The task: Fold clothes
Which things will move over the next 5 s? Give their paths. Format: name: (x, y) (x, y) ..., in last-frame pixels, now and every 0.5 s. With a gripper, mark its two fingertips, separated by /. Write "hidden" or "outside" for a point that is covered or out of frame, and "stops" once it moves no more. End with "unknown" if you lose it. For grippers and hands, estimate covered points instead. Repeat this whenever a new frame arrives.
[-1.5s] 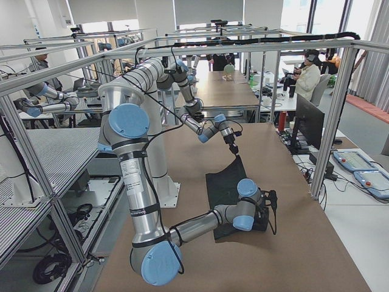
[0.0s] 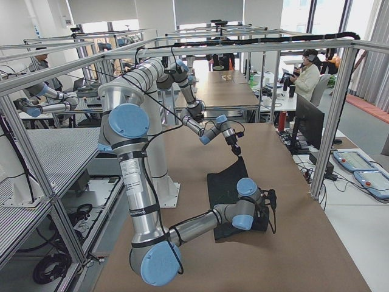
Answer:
black shirt: (236, 206) (237, 206) (238, 207) (238, 207) (238, 207) (238, 207) (235, 206) (231, 205) (226, 204) (223, 204) (222, 204)
left gripper: (259, 217)/(261, 217) (259, 221)/(264, 221) (257, 226)/(264, 225) (236, 231)/(243, 230) (227, 234)/(233, 234) (220, 238)/(224, 237) (212, 236)/(215, 235) (202, 229)/(204, 228) (192, 222)/(194, 221) (189, 215)/(193, 214) (200, 211)/(205, 209)

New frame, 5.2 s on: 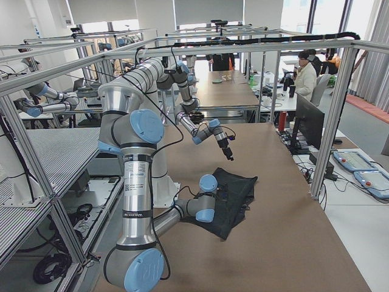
black shirt: (222, 204) (222, 204) (222, 204) (222, 204) (222, 204) (224, 203) (227, 201) (238, 200) (243, 200) (245, 201) (247, 202)
left gripper: (210, 211)/(215, 210) (213, 211)/(216, 210) (215, 210)/(217, 210) (215, 210)/(217, 210) (215, 210)/(217, 210) (215, 210)/(217, 210) (215, 210)/(217, 210) (215, 210)/(217, 210) (217, 210)/(219, 209) (219, 209)/(222, 207) (221, 207)/(225, 206)
right gripper: (229, 160)/(233, 160) (221, 164)/(225, 165) (217, 166)/(222, 167) (217, 167)/(221, 168) (217, 169)/(220, 169) (221, 168)/(224, 168) (229, 166)/(231, 165) (253, 170)/(254, 169) (267, 170)/(269, 169) (274, 168)/(276, 167) (280, 166)/(283, 165)

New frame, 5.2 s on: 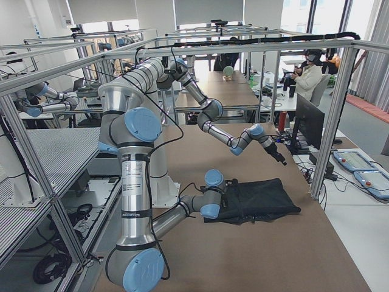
left gripper: (222, 207)/(226, 205) (220, 213)/(223, 211) (212, 215)/(216, 212) (206, 216)/(210, 213) (206, 217)/(209, 214) (205, 217)/(209, 214) (204, 218)/(207, 215) (202, 219)/(205, 216) (203, 219)/(205, 217) (203, 220)/(204, 218) (206, 217)/(207, 216)

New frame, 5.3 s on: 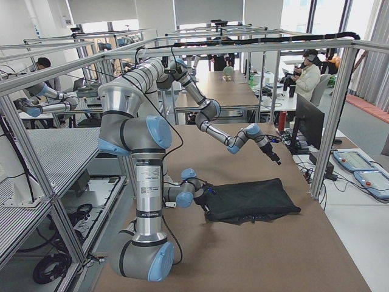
black shirt: (249, 202) (245, 204) (242, 206) (239, 208) stops
left gripper: (208, 215)/(210, 214) (203, 221)/(205, 220) (198, 228)/(200, 227) (197, 232)/(199, 231) (211, 225)/(214, 224) (225, 218)/(229, 216) (251, 211)/(255, 208) (273, 210)/(276, 207) (278, 214)/(282, 211) (281, 217)/(284, 214) (283, 219)/(286, 216)

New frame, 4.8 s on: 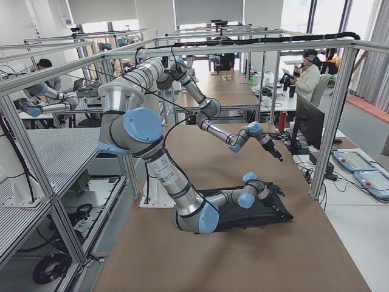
left gripper: (282, 218)/(285, 216) (284, 219)/(286, 217) (285, 219)/(287, 217) (274, 220)/(277, 217) (273, 221)/(276, 219) (273, 223)/(275, 221) (272, 225)/(274, 223) (271, 225)/(273, 223) (268, 226)/(272, 224) (265, 227)/(268, 224) (263, 228)/(266, 226)

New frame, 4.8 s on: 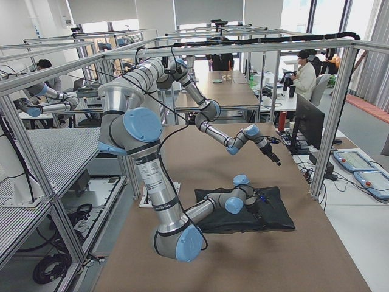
left gripper: (263, 227)/(266, 224) (264, 229)/(266, 228) (263, 232)/(265, 230) (261, 230)/(262, 228) (257, 228)/(259, 227) (249, 229)/(251, 228) (242, 230)/(244, 229) (235, 230)/(237, 229) (230, 225)/(233, 224) (227, 223)/(231, 222) (226, 223)/(230, 222)

